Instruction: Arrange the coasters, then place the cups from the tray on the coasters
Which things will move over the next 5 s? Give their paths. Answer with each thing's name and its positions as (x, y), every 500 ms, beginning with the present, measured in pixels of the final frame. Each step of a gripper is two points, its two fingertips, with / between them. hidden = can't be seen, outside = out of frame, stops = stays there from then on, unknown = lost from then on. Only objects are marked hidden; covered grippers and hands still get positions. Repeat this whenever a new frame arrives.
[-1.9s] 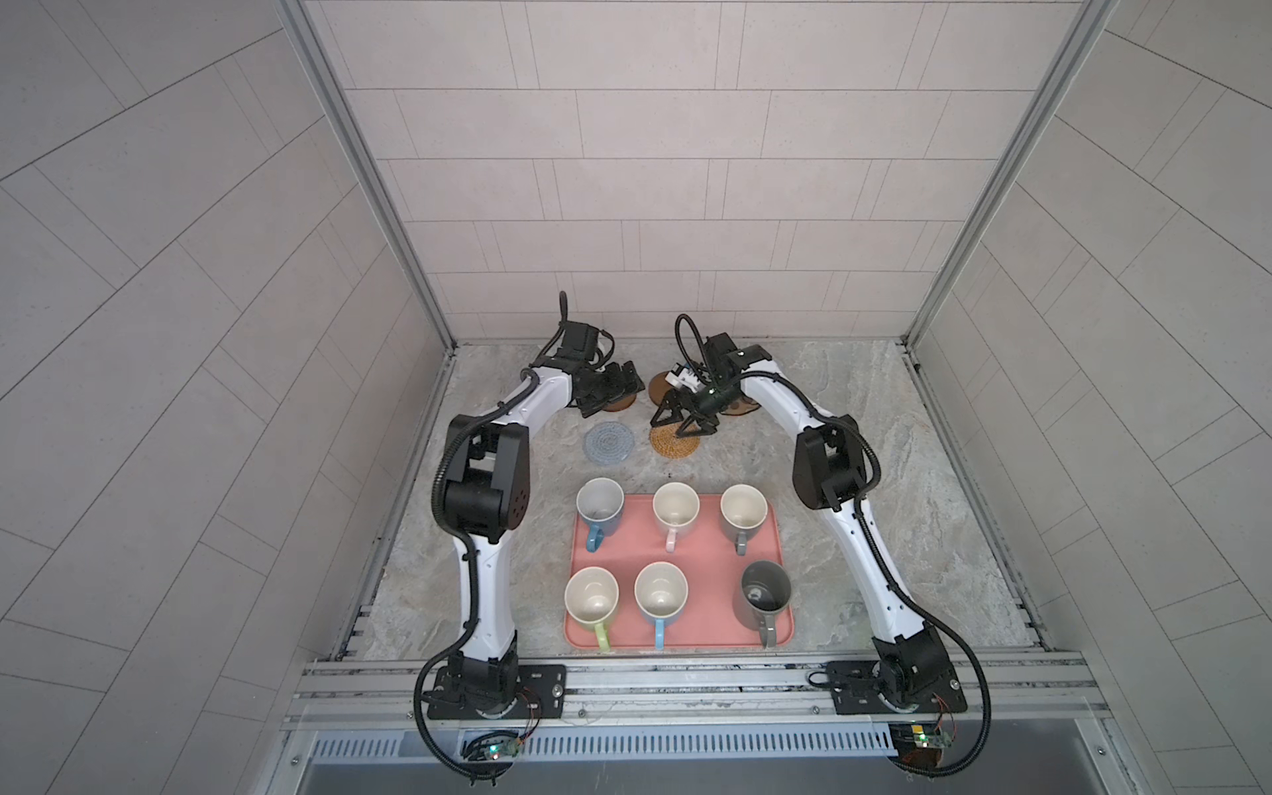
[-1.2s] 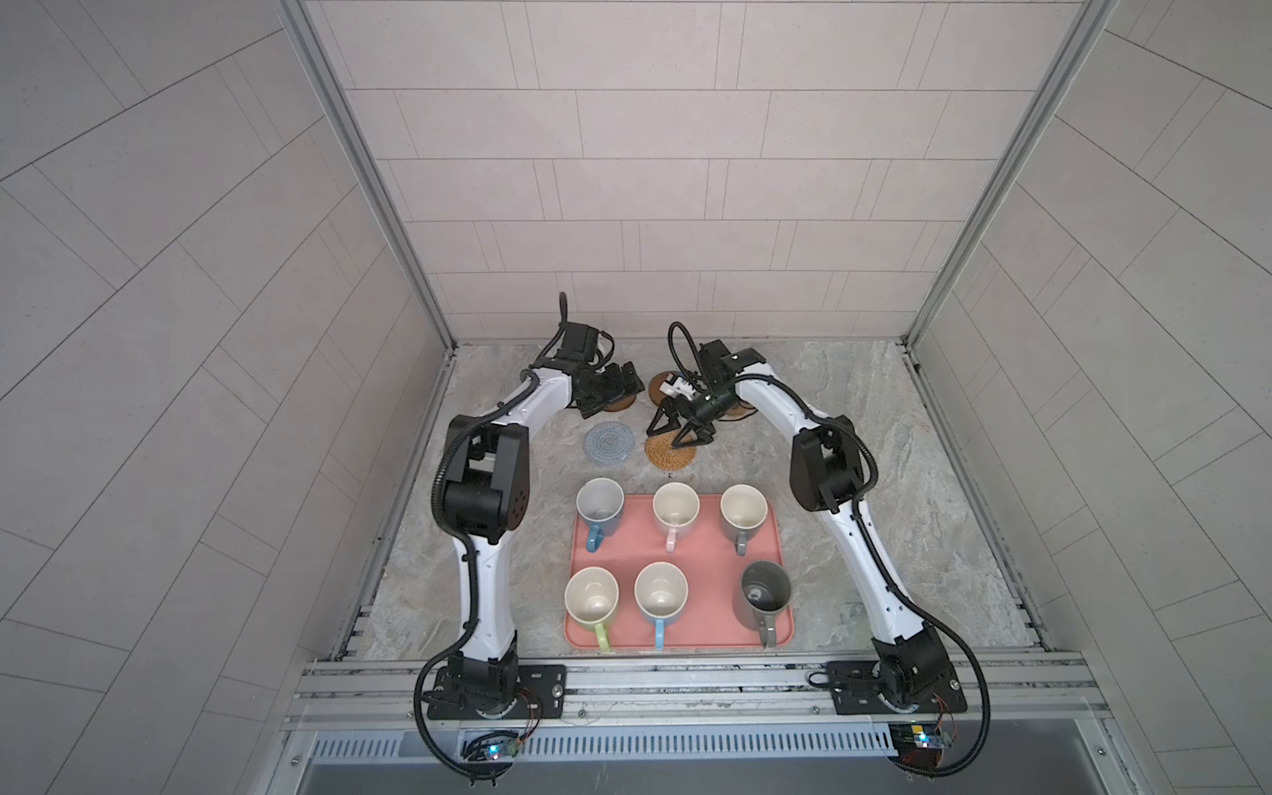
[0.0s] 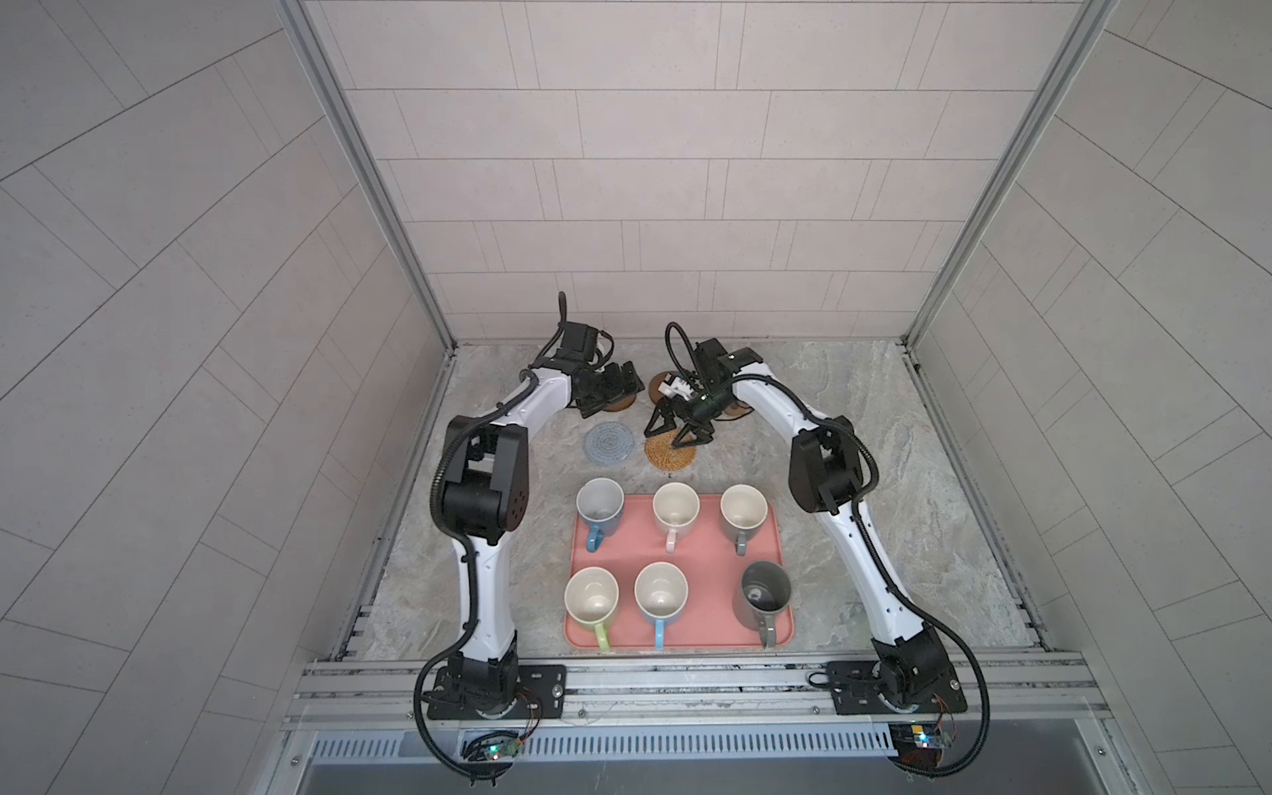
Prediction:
cream woven coaster: hidden hidden hidden hidden hidden (835, 463) (835, 463) (829, 463) (780, 455) (759, 452) (743, 449)
right gripper: (646, 435)/(674, 445) (650, 432)/(680, 441) (653, 431)/(680, 440) (666, 425)/(693, 435) (704, 423)/(738, 433) (743, 422)/(783, 433) (789, 438)/(833, 452) (784, 445)/(825, 463) (739, 441)/(777, 457) (721, 436)/(757, 452) (707, 433)/(743, 449)

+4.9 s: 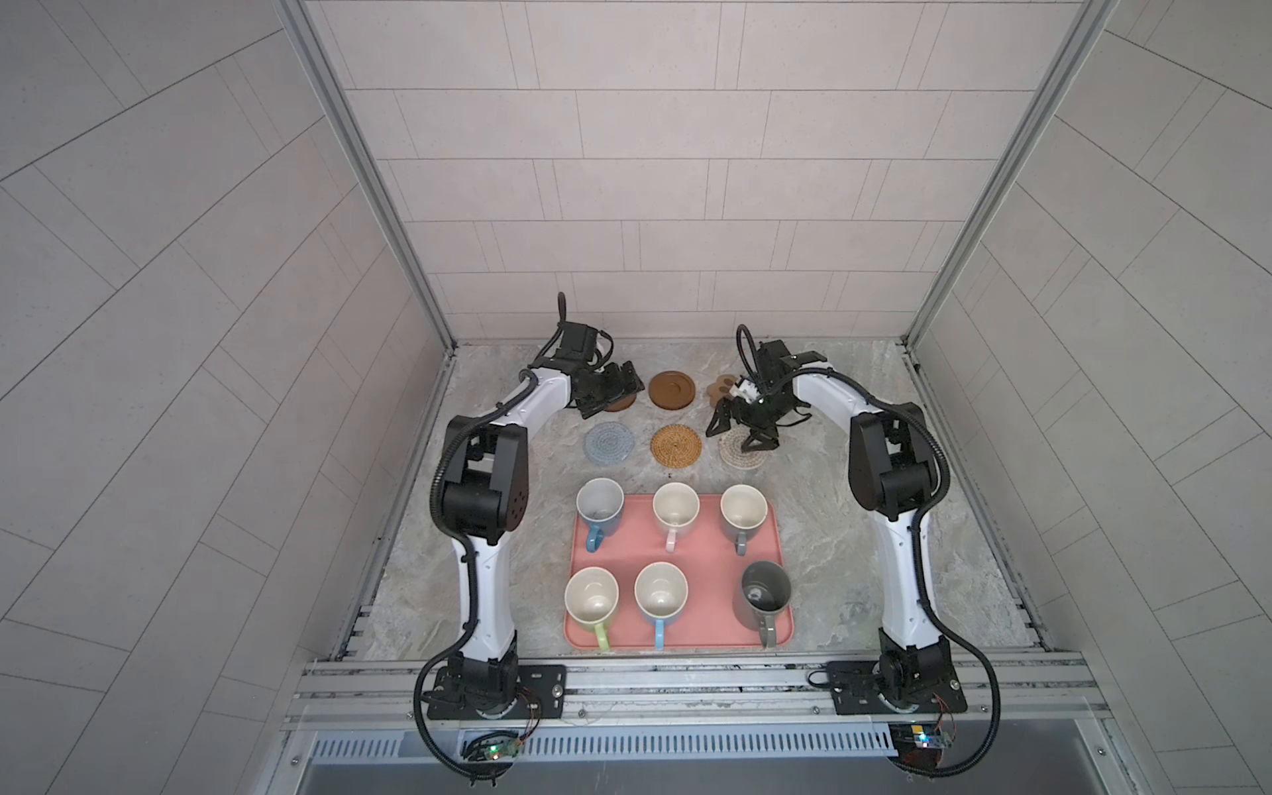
left gripper: (586, 417)/(642, 388) (586, 417)/(642, 388) (585, 419)/(642, 389) (584, 419)/(642, 390) (584, 419)/(642, 391) (585, 419)/(643, 392) (587, 419)/(645, 392) (596, 423)/(652, 394) (615, 438)/(670, 414) stops
right gripper: (708, 433)/(743, 449) (706, 432)/(742, 447) (700, 423)/(735, 438) (688, 425)/(719, 441) (676, 431)/(707, 447) (678, 426)/(708, 442) (688, 413)/(717, 429) (708, 405)/(739, 421) (715, 422)/(751, 439) stops

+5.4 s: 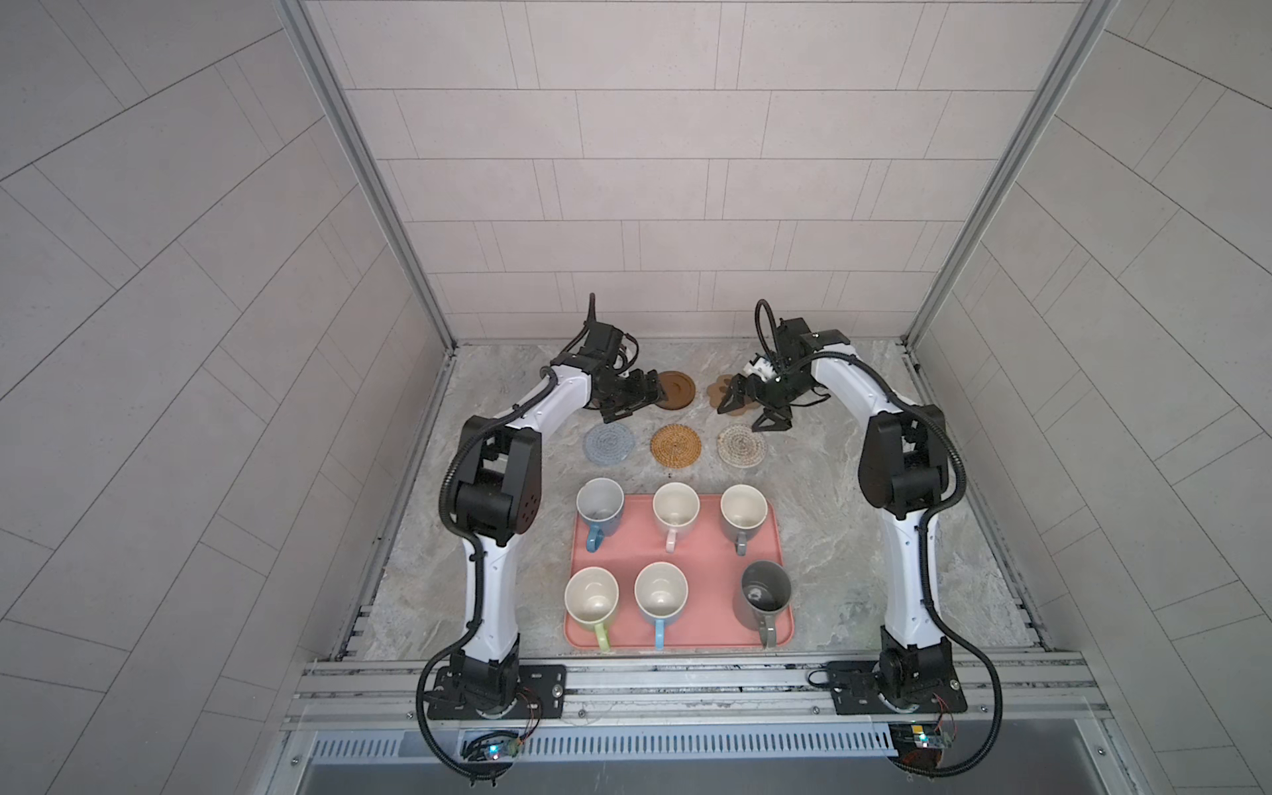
left gripper: (606, 419)/(664, 397) (593, 419)/(647, 390) (598, 433)/(638, 410) (602, 445)/(630, 427) (601, 450)/(628, 432) (600, 454)/(628, 436) (600, 455)/(628, 437) (600, 455)/(628, 437) (600, 455)/(628, 437) (597, 454)/(623, 434) (595, 450)/(619, 429)
right gripper: (719, 411)/(753, 429) (690, 406)/(722, 424) (692, 413)/(728, 429) (695, 419)/(735, 432) (710, 427)/(752, 439) (709, 432)/(749, 444) (702, 430)/(740, 443) (698, 429)/(736, 443) (696, 415)/(734, 429) (707, 407)/(748, 416) (722, 421)/(767, 424)

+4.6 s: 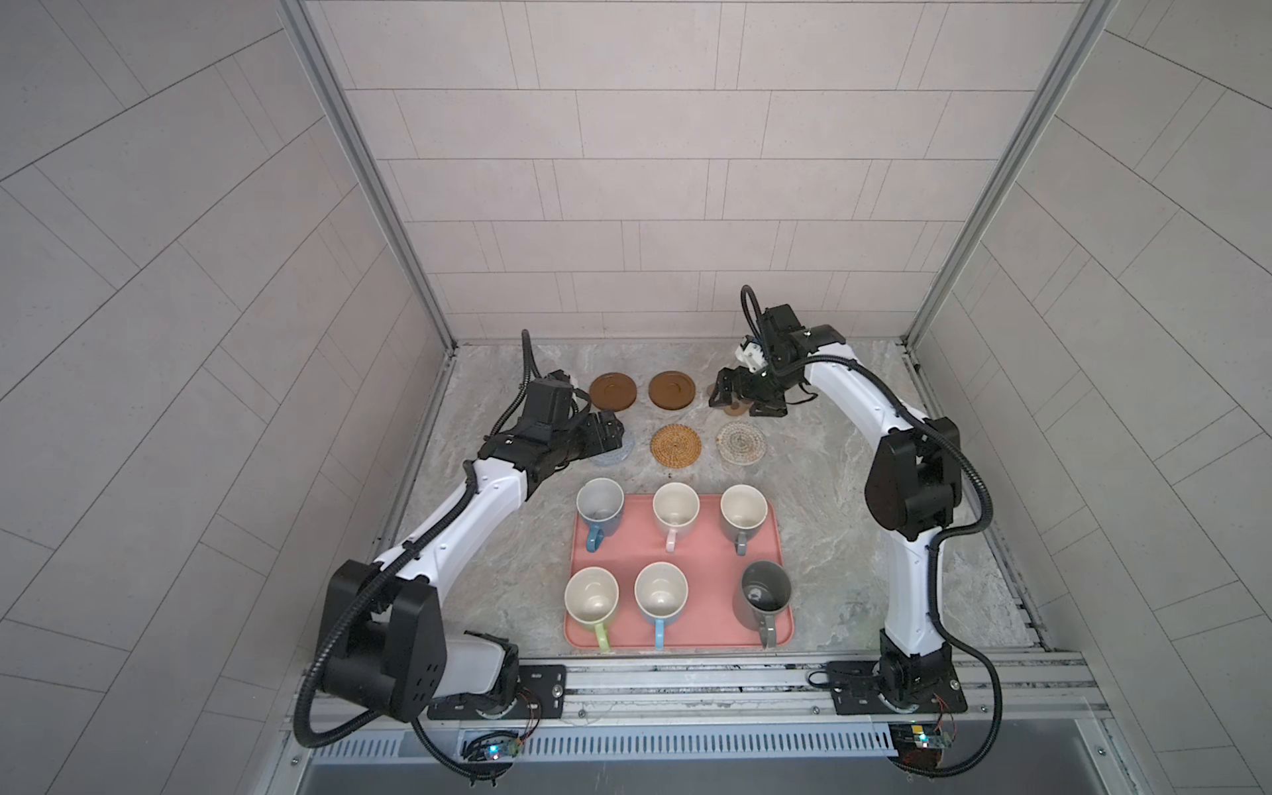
left gripper: (596, 453)/(622, 433) (595, 449)/(618, 428) (591, 456)/(610, 431) (586, 477)/(599, 449) (578, 498)/(590, 469) (575, 504)/(585, 475) (577, 503)/(587, 474) (578, 504)/(588, 475) (577, 507)/(587, 477) stops
right gripper: (710, 405)/(751, 413) (725, 425)/(771, 426) (737, 460)/(779, 454) (736, 512)/(773, 501) (732, 539)/(766, 527) (724, 547)/(761, 537) (721, 547)/(756, 540) (724, 547)/(753, 542) stops

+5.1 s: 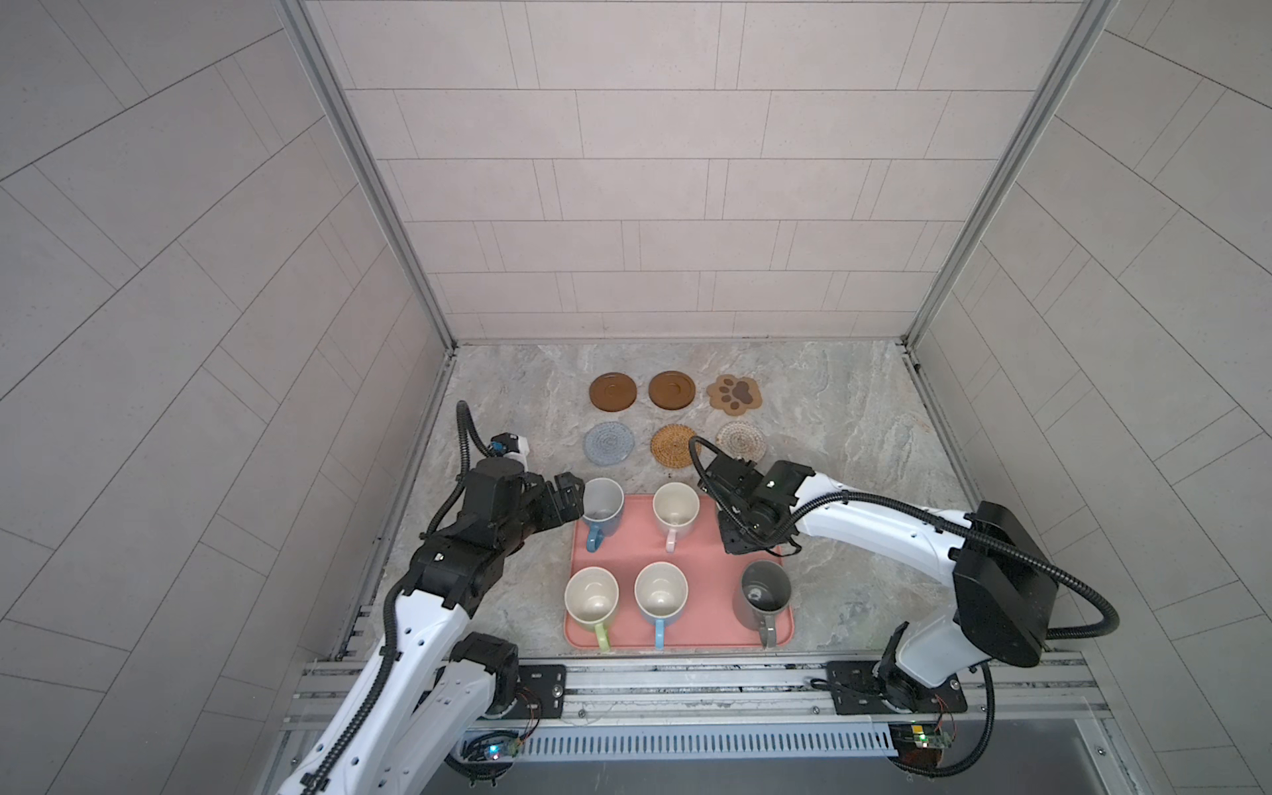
grey mug with cream interior: hidden hidden hidden (737, 469) (739, 423) (743, 390) (745, 371) stops
right gripper: (733, 549)/(745, 547) (733, 549)/(745, 547) (735, 543)/(747, 541) (735, 515)/(747, 513) (739, 463)/(751, 461) (747, 418)/(757, 416) (745, 393)/(755, 393) (738, 388)/(748, 388) stops

